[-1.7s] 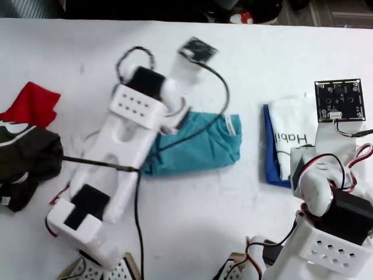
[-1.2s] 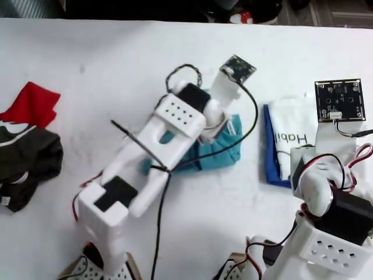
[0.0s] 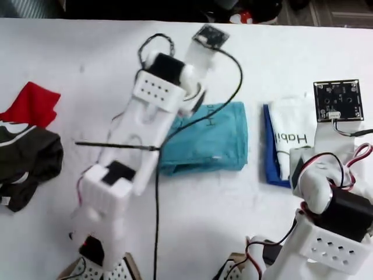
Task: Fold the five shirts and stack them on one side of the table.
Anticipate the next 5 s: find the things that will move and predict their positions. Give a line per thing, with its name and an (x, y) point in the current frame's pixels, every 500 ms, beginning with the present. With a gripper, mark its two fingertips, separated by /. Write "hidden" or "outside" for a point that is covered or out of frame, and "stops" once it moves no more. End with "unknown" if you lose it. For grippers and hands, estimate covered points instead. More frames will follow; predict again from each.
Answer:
teal shirt: (201, 138) (198, 140) (195, 141) (195, 141) (195, 141) (195, 141) (195, 141) (195, 141) (197, 147) (202, 166) (213, 149)
left gripper: (194, 113)/(182, 108) (172, 155)/(161, 148) (169, 152)/(158, 146) (111, 122)/(97, 122) outside outside outside outside outside outside outside
right gripper: (297, 152)/(305, 154) (295, 157)/(303, 158) (293, 162)/(301, 164) (269, 160)/(279, 160) (210, 164)/(222, 159) (198, 150)/(216, 145) (202, 143)/(222, 139) (207, 140)/(227, 136) (216, 143)/(221, 142) (221, 161)/(224, 158) (222, 133)/(225, 129)

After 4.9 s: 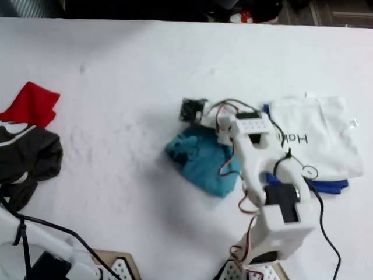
teal shirt: (213, 153) (213, 143) (212, 141) (211, 141) (210, 142) (210, 142) (211, 141) (212, 139) (234, 133) (285, 126) (299, 130)
right gripper: (223, 139)/(226, 135) (220, 117)/(228, 112) (195, 130)/(205, 125) (176, 141)/(188, 135) (208, 133)/(224, 129) (222, 132)/(242, 133) (217, 135)/(233, 137) (219, 137)/(226, 139) (238, 127)/(243, 127) (283, 119)/(288, 118) (304, 117)/(308, 116)

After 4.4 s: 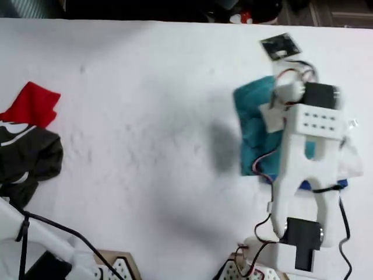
teal shirt: (283, 125) (296, 129) (309, 132) (313, 131) (314, 129) stops
dark olive shirt: (24, 160) (24, 160) (24, 160) (24, 160) (24, 160) (24, 160) (24, 160) (24, 159) (26, 149) (57, 111) (179, 87)
left gripper: outside outside outside outside outside outside outside (26, 139)/(13, 147) (17, 121)/(13, 124) (38, 63)/(34, 65) (142, 62)/(138, 58)
right gripper: (279, 120)/(284, 118) (300, 117)/(304, 116) (320, 115)/(324, 114) (321, 113)/(327, 111) (318, 111)/(326, 108) (308, 113)/(322, 108) (288, 142)/(302, 136) (275, 167)/(289, 161) stops

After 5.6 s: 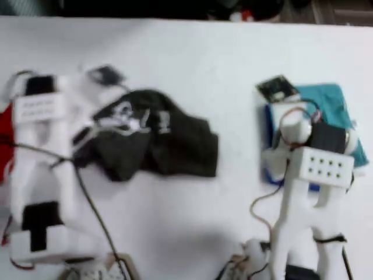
dark olive shirt: (146, 138) (142, 139) (139, 139) (138, 138) (137, 134) (149, 132) (160, 131) (159, 129) (165, 123) (175, 113) (169, 115)
left gripper: (81, 138)/(77, 139) (66, 145)/(55, 152) (54, 153)/(36, 163) (51, 161)/(32, 170) (49, 162)/(30, 171) (51, 161)/(32, 170) (88, 168)/(69, 168) (145, 180)/(125, 170) (157, 174)/(142, 164) (141, 158)/(133, 152) (92, 136)/(87, 134)
right gripper: (270, 164)/(284, 159) (230, 163)/(245, 156) (194, 163)/(209, 156) (186, 159)/(197, 152) (197, 115)/(204, 110) (200, 87)/(205, 83) (193, 81)/(198, 77) (189, 78)/(193, 74) (198, 75)/(202, 71) (213, 69)/(217, 65) (236, 75)/(240, 71)

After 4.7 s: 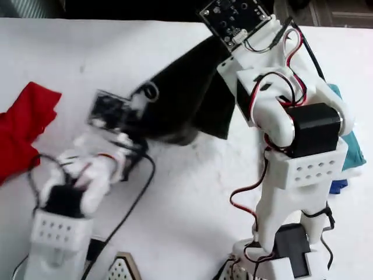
dark olive shirt: (180, 108) (159, 120) (149, 148) (147, 163) (143, 153) (139, 153) (139, 153) (139, 153) (139, 153) (143, 161) (146, 165)
left gripper: (133, 150)/(129, 147) (56, 124)/(51, 122) (52, 135)/(48, 134) (94, 144)/(90, 143) (90, 118)/(83, 117) (87, 111)/(72, 112) (42, 138)/(25, 145) (12, 166)/(2, 176) outside outside outside
right gripper: (220, 66)/(224, 62) (250, 83)/(254, 79) (236, 112)/(241, 108) (200, 120)/(204, 116) (197, 107)/(203, 102) (197, 115)/(209, 107) (203, 164)/(216, 156) (202, 193)/(212, 188) (198, 195)/(206, 190) (198, 217)/(206, 212) (201, 205)/(209, 199)

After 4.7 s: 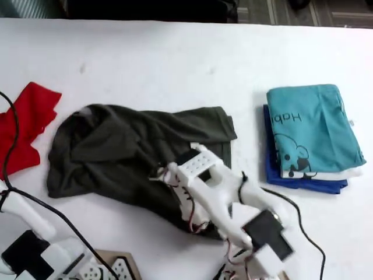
left gripper: outside outside outside (26, 174)/(9, 184) (27, 173)/(10, 183) (29, 172)/(12, 182) (33, 169)/(16, 179) (63, 151)/(46, 158) (87, 131)/(72, 136) (88, 129)/(83, 131) (77, 118)/(73, 119)
right gripper: (199, 227)/(206, 222) (202, 190)/(211, 184) (205, 152)/(216, 147) (207, 125)/(218, 120) (205, 126)/(215, 121) (210, 122)/(215, 118) (213, 121)/(217, 118) (219, 128)/(223, 125) (223, 132)/(227, 129) (223, 132)/(227, 129) (225, 129)/(229, 126)

